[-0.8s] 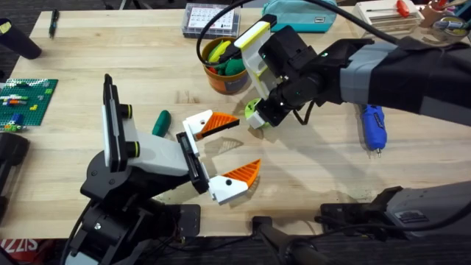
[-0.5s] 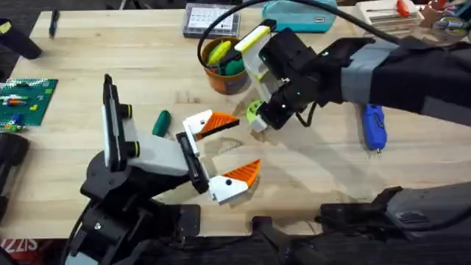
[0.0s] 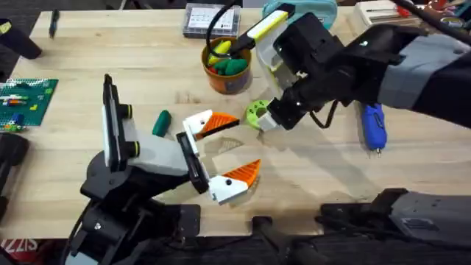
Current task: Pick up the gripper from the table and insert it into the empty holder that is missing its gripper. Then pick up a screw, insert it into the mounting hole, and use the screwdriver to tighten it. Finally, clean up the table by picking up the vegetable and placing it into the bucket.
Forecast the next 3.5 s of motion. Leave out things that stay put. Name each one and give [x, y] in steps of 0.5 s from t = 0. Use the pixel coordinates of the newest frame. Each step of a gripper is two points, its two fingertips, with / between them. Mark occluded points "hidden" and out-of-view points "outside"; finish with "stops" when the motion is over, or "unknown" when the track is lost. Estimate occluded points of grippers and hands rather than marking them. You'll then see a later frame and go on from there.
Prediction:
light green round perforated piece: [260, 114] [260, 114] [260, 114] [260, 114] [260, 114] [260, 114] [264, 113] [272, 112]
right gripper: [260, 131]/[277, 99] [257, 132]/[273, 101] [255, 133]/[270, 102] [255, 133]/[270, 102] [255, 133]/[269, 103] [256, 127]/[267, 107] [261, 123]/[270, 108] [269, 121]/[277, 106]

